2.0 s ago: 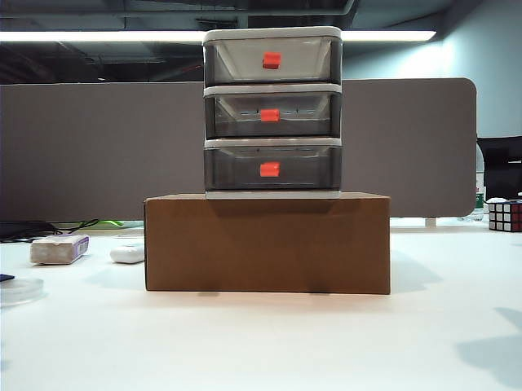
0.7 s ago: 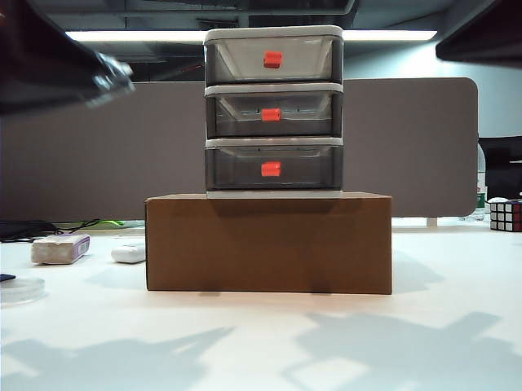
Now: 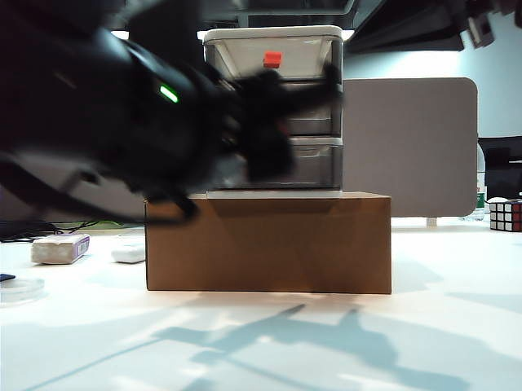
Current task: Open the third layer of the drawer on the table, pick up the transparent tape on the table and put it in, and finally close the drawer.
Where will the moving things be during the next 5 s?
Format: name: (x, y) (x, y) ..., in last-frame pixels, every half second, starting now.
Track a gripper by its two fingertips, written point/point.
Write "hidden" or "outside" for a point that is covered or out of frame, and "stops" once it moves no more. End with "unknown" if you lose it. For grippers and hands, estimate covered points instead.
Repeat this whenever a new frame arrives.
robot's left gripper: (243, 166)/(284, 155) (255, 174)/(291, 170) (263, 169)/(298, 166) (247, 170)/(281, 168) (257, 169)/(283, 167) (252, 173)/(278, 172) (255, 174)/(281, 172) (266, 173)/(270, 172) (269, 172)/(276, 171) (277, 171)/(285, 170) (268, 179)/(283, 179)
robot's right gripper: (353, 48)/(353, 48) (332, 50)/(332, 50) (331, 49)/(331, 49) (331, 49)/(331, 49) (331, 49)/(331, 49) (331, 49)/(331, 49) (331, 49)/(331, 49) (327, 54)/(327, 54) (306, 90)/(306, 90) stops

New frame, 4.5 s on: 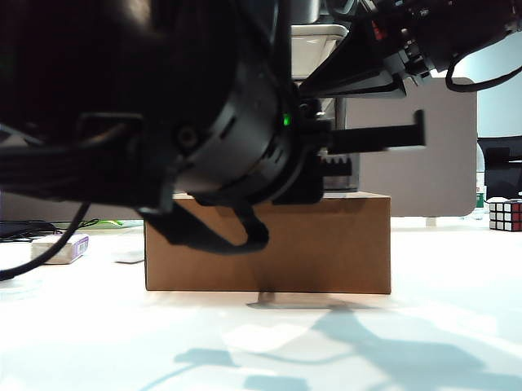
transparent tape roll with dark cutter: (16, 290) hidden hidden (16, 290) (16, 290) (16, 291) (17, 292) (22, 287) (70, 184) (162, 76) (236, 92)
robot's left gripper: (277, 171)/(285, 171) (270, 178)/(281, 178) (203, 78)/(280, 73) (27, 44)/(45, 40) outside/(3, 238) outside/(28, 297) outside/(46, 306) (21, 296)/(48, 302) (84, 159)/(107, 159) (190, 52)/(213, 44) (251, 102)/(276, 98)
robot's right gripper: (305, 92)/(305, 92) (306, 93)/(306, 93) (305, 93)/(305, 93) (303, 100)/(303, 100) (303, 102)/(303, 102) (307, 115)/(307, 115) (307, 115)/(307, 115) (307, 115)/(307, 115) (308, 115)/(308, 115) (308, 108)/(308, 108) (312, 84)/(312, 84)

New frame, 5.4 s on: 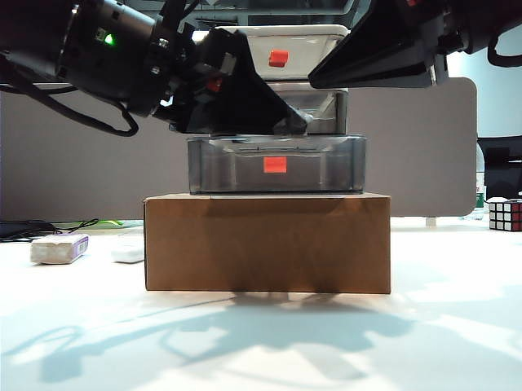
transparent tape roll with dark cutter: (268, 127) (266, 128) (264, 129) (268, 142) (274, 164) (276, 164) stops
robot's left gripper: (270, 128)/(298, 127) (265, 127)/(304, 126) (254, 126)/(296, 126) (254, 125)/(300, 124) (257, 96)/(306, 86) (219, 137)/(224, 135) (253, 170)/(256, 170) (255, 162)/(259, 162) (250, 164)/(254, 166) (163, 73)/(166, 73) (6, 52)/(8, 50)
robot's right gripper: (313, 81)/(313, 81) (314, 83)/(314, 83) (316, 89)/(316, 89) (316, 89)/(316, 89) (316, 90)/(316, 90) (318, 84)/(318, 84) (318, 83)/(318, 83) (317, 80)/(317, 80) (317, 79)/(317, 79) outside outside

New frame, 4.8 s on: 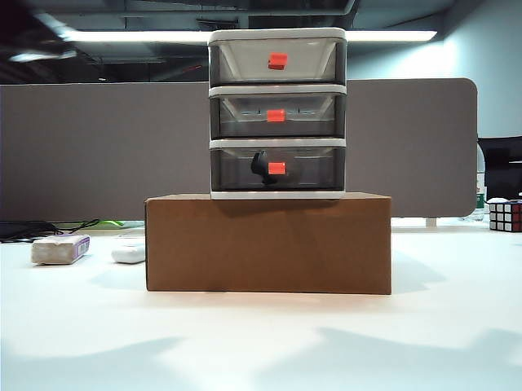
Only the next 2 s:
robot's left gripper: (49, 47)/(52, 45) (15, 119)/(18, 118) outside outside unknown
robot's right gripper: outside (509, 130)/(509, 130) outside outside unknown

